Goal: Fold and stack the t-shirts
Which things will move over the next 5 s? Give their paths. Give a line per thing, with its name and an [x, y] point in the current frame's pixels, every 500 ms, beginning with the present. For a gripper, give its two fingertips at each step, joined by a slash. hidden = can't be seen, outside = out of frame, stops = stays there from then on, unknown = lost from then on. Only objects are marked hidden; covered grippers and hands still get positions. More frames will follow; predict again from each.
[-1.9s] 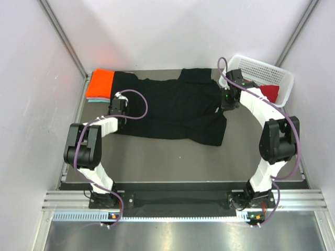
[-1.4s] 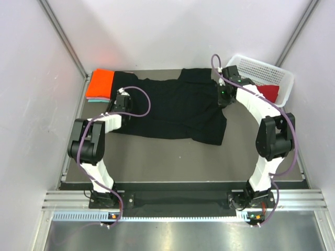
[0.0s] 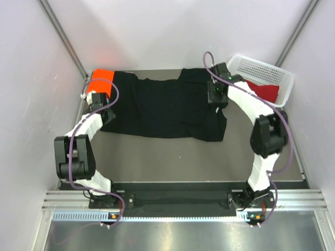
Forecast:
black t-shirt: [168, 106] [168, 106] [168, 106] [168, 106] [169, 107] [172, 112] [175, 120] [175, 125] stops
robot's left gripper: [102, 122]/[110, 117] [105, 127]/[112, 120] [103, 132]/[109, 126] [103, 132]/[108, 126] [106, 127]/[106, 127] [105, 133]/[105, 133] [107, 151]/[107, 151] [99, 142]/[103, 138] [117, 127]/[121, 124] [100, 132]/[105, 126] [104, 139]/[107, 136]
robot's right gripper: [211, 102]/[219, 102] [213, 140]/[219, 144] [213, 135]/[219, 140] [214, 137]/[220, 141] [222, 141]/[222, 141] [233, 143]/[233, 143] [239, 160]/[239, 160] [234, 154]/[239, 157] [224, 132]/[228, 136] [216, 128]/[220, 131] [214, 126]/[218, 128]

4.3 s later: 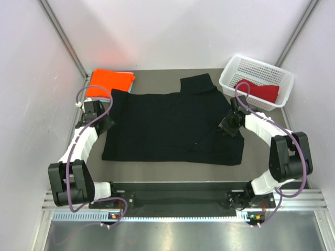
robot's left gripper: [106, 128]/[112, 123] [101, 134]/[105, 130] [105, 144]/[107, 140] [107, 145]/[107, 145] [108, 140]/[108, 140] [106, 136]/[106, 136] [105, 136]/[105, 136] [107, 133]/[107, 133] [107, 130]/[107, 130] stops
robot's right gripper: [219, 130]/[223, 133] [214, 126]/[218, 129] [214, 123]/[217, 126] [213, 125]/[217, 127] [215, 125]/[215, 125] [220, 120]/[220, 120] [223, 118]/[223, 118] [224, 116]/[224, 116] [224, 112]/[224, 112] [223, 112]/[223, 112] [221, 111]/[221, 111]

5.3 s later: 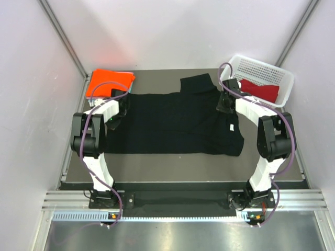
robot's left gripper: [109, 129]/[109, 129] [111, 129]/[111, 129] [111, 129]/[111, 129] [108, 130]/[110, 127] [117, 119]/[121, 115] [128, 123]/[133, 120] [127, 123]/[131, 120] [124, 122]/[128, 119] [123, 120]/[128, 118] [123, 116]/[128, 112] [110, 138]/[114, 132]
robot's right gripper: [219, 110]/[219, 110] [210, 104]/[210, 104] [206, 106]/[206, 106] [205, 99]/[206, 100] [206, 114]/[213, 116] [203, 126]/[208, 129] [205, 127]/[205, 127] [195, 117]/[195, 117] [184, 111]/[185, 111] [199, 112]/[204, 115] [232, 144]/[237, 148]

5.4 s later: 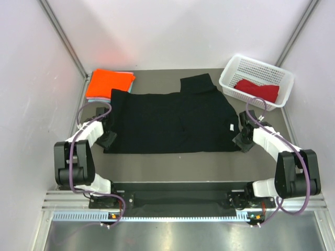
robot's left gripper: [109, 148]/[112, 143] [105, 149]/[109, 144] [103, 146]/[106, 141] [108, 149]/[108, 149] [106, 150]/[106, 150] [107, 157]/[107, 157] [105, 162]/[105, 162] [100, 148]/[101, 145] [111, 137]/[114, 133] [109, 139]/[112, 136] [107, 140]/[110, 136]
robot's right gripper: [237, 146]/[241, 150] [240, 147]/[242, 149] [241, 148]/[241, 148] [241, 148]/[241, 148] [245, 148]/[245, 148] [247, 156]/[247, 156] [247, 158]/[247, 158] [249, 158]/[250, 160] [251, 144]/[254, 146] [251, 143]/[254, 146] [251, 141]/[253, 143]

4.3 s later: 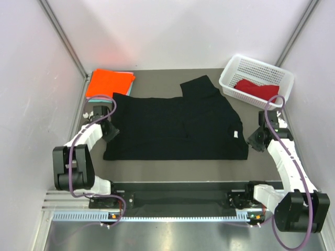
robot's left gripper: [113, 139]/[117, 136] [106, 139]/[109, 135] [108, 141]/[111, 138] [110, 140]/[110, 140] [110, 137]/[110, 137] [110, 137]/[110, 137] [109, 113]/[112, 111] [113, 96]/[119, 94] [112, 102]/[117, 101] [117, 100]/[117, 100] [116, 100]/[120, 99]
robot's right gripper: [251, 144]/[253, 146] [251, 142]/[254, 145] [251, 140]/[253, 143] [251, 140]/[254, 142] [250, 143]/[253, 146] [251, 143]/[254, 146] [246, 117]/[251, 120] [212, 83]/[219, 83] [199, 77]/[206, 76] [199, 81]/[206, 81] [203, 88]/[210, 85]

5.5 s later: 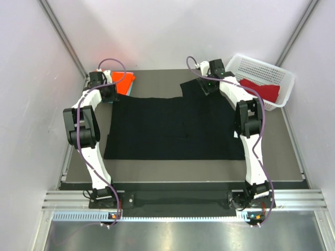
robot's right gripper: [205, 93]/[211, 88] [207, 94]/[213, 89] [210, 96]/[214, 90] [210, 96]/[213, 90] [209, 96]/[213, 90] [210, 98]/[213, 92] [206, 97]/[208, 91] [207, 96]/[209, 91] [204, 96]/[207, 91] [203, 99]/[205, 94] [202, 98]/[203, 96]

